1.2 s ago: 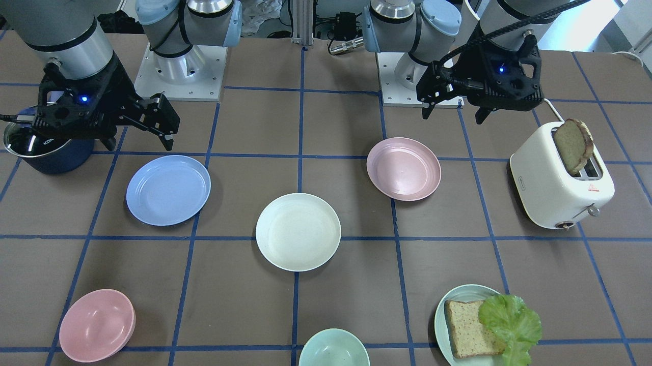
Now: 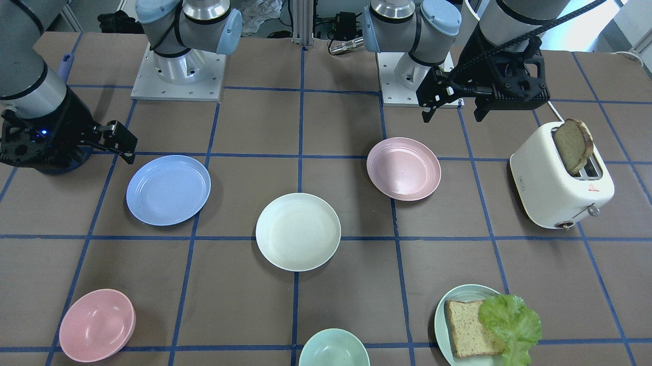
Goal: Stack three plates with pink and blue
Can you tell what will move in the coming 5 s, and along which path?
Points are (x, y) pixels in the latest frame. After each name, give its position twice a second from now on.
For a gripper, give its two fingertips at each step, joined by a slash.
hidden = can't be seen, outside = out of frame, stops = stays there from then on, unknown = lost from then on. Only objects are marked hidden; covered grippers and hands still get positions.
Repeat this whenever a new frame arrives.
pink plate: (403, 169) (403, 169) (403, 169) (403, 169) (403, 169) (403, 169) (406, 176) (409, 186) (401, 199) (361, 224) (338, 228)
robot's left gripper: (473, 119)/(426, 119) (473, 118)/(425, 119) (471, 120)/(424, 121) (452, 133)/(409, 133) (402, 159)/(365, 156) (387, 167)/(358, 164) (375, 169)/(362, 167) (371, 173)/(369, 172) (369, 191)/(367, 190) (321, 219)/(319, 219) (272, 226)/(271, 227)
robot's right gripper: (132, 160)/(87, 159) (126, 175)/(88, 172) (131, 178)/(95, 176) (133, 183)/(97, 181) (132, 184)/(97, 182) (133, 184)/(99, 182) (138, 187)/(105, 186) (145, 193)/(114, 191) (140, 193)/(128, 192) (134, 192)/(131, 192) (116, 195)/(114, 195)

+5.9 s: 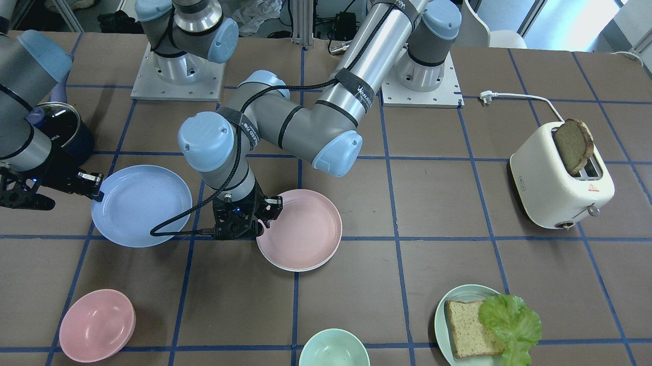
blue plate: (142, 205) (166, 211) (202, 217) (262, 222) (298, 226) stops
robot's left gripper: (265, 225)/(257, 226) (294, 223)/(253, 228) (359, 203)/(312, 208) (398, 160)/(350, 163) (412, 141)/(364, 144) (416, 138)/(370, 142) (417, 139)/(370, 143) (418, 138)/(371, 143) (418, 138)/(371, 142) (420, 137)/(373, 141) (425, 137)/(378, 141)
robot's right gripper: (102, 198)/(100, 198) (107, 200)/(106, 199) (172, 200)/(170, 199) (245, 199)/(243, 198) (264, 207)/(262, 207) (264, 209)/(261, 208) (245, 223)/(227, 219) (203, 222)/(158, 215) (163, 192)/(111, 188) (166, 172)/(112, 169) (167, 171)/(114, 168)

